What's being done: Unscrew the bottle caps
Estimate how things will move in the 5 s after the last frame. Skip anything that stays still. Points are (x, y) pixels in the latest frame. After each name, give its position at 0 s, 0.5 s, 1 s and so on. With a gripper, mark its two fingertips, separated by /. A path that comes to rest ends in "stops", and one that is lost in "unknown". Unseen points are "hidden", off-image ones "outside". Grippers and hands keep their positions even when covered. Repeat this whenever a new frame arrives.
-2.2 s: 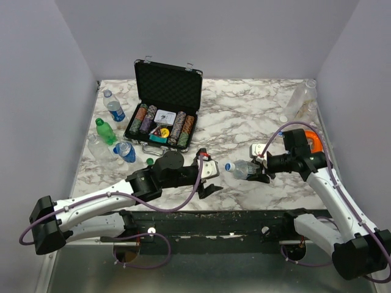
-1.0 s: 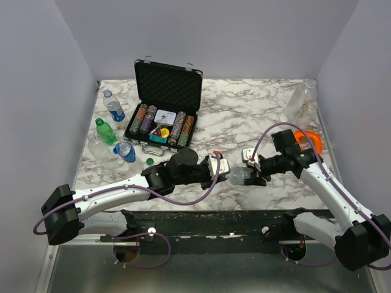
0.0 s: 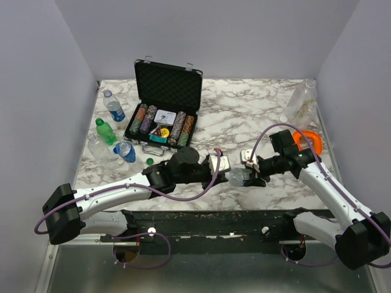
clear plastic bottle with blue label: (243, 178) (241, 174) (240, 172) (240, 170) (240, 172) (241, 175) (241, 177) (241, 178) (241, 178) (239, 175) (239, 175)
robot's left gripper: (227, 175)/(228, 179) (223, 170)/(227, 171) (220, 166)/(234, 163) (205, 156)/(220, 167) (211, 167)/(215, 191) (218, 169)/(219, 190) (222, 167)/(224, 181) (225, 172)/(226, 179) (221, 172)/(226, 175) (215, 164)/(230, 167) (212, 163)/(219, 186)
robot's right gripper: (244, 184)/(243, 172) (242, 180)/(242, 168) (243, 175)/(244, 164) (243, 175)/(245, 164) (242, 181)/(242, 170) stops

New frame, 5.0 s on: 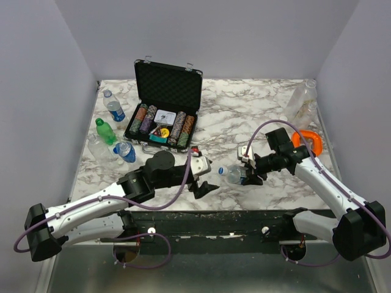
robot's left gripper: (213, 163)/(219, 186) (219, 168)/(221, 188) (222, 167)/(224, 183) (223, 169)/(225, 179) (224, 173)/(225, 175) (224, 174)/(225, 175) (219, 169)/(231, 174) (207, 163)/(217, 183) (223, 164)/(226, 183) (225, 169)/(226, 179) (224, 172)/(226, 176)

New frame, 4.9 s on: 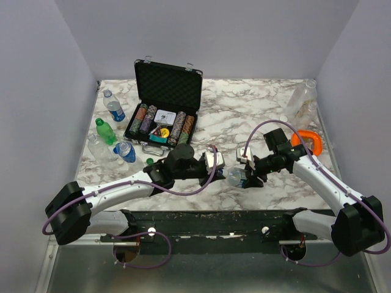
robot's left gripper: (224, 172)/(225, 177) (222, 170)/(225, 171) (217, 167)/(227, 169) (210, 162)/(219, 179) (219, 165)/(220, 186) (224, 167)/(225, 179) (223, 171)/(225, 176) (222, 171)/(227, 173) (214, 160)/(225, 174) (215, 162)/(216, 185) (223, 165)/(223, 179)

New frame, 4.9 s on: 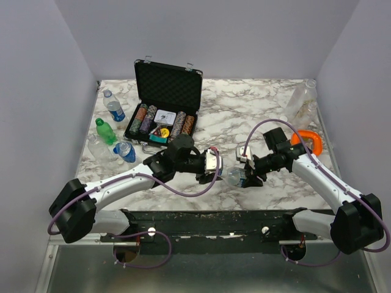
robot's left gripper: (223, 164)/(223, 179) (224, 174)/(224, 174) (224, 173)/(226, 173) (221, 169)/(223, 169) (219, 167)/(222, 167) (214, 163)/(224, 164) (206, 156)/(214, 175) (218, 162)/(219, 183) (222, 164)/(223, 179) (223, 171)/(223, 175) (221, 170)/(223, 171)

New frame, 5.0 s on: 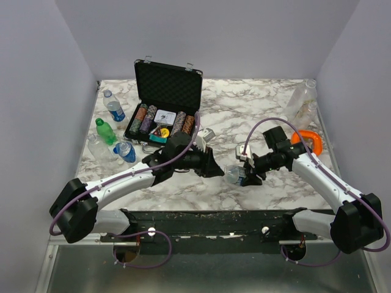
clear plastic bottle with blue label: (239, 175) (238, 175) (238, 175) (247, 161) (263, 146) (280, 136) (284, 135) (285, 135) (286, 136) (274, 145) (259, 157)
robot's left gripper: (221, 170)/(223, 171) (217, 161)/(220, 160) (208, 150)/(212, 150) (206, 148)/(210, 150) (221, 145)/(225, 146) (248, 137)/(252, 138) (261, 141)/(265, 140) (263, 132)/(273, 130) (244, 131)/(257, 132) (222, 137)/(235, 148) (242, 154)/(248, 174)
robot's right gripper: (242, 184)/(241, 173) (242, 183)/(241, 173) (242, 184)/(241, 173) (246, 174)/(247, 164) (264, 149)/(270, 141) (275, 142)/(283, 137) (279, 141)/(287, 137) (280, 141)/(288, 137) (281, 142)/(289, 138) (272, 151)/(277, 144) (254, 168)/(255, 159)

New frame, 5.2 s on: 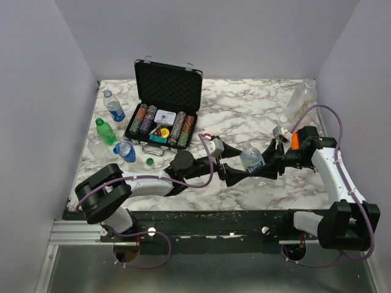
clear plastic bottle with blue label: (254, 163) (253, 165) (241, 170) (243, 175) (243, 175) (244, 174) (247, 171) (254, 158) (266, 130) (270, 117) (273, 106)
robot's left gripper: (244, 153)/(251, 172) (251, 159)/(253, 164) (240, 163)/(242, 170) (243, 169)/(244, 177) (243, 169)/(245, 177) (241, 166)/(245, 178) (229, 155)/(237, 176) (200, 148)/(213, 169) (190, 152)/(202, 172) stops
robot's right gripper: (252, 172)/(252, 163) (252, 174)/(251, 163) (256, 176)/(256, 155) (248, 172)/(247, 153) (245, 167)/(245, 157) (245, 164)/(245, 160) (253, 161)/(254, 156) (260, 149)/(262, 145) (270, 118)/(273, 114) (274, 94)/(279, 92) (275, 93)/(279, 92)

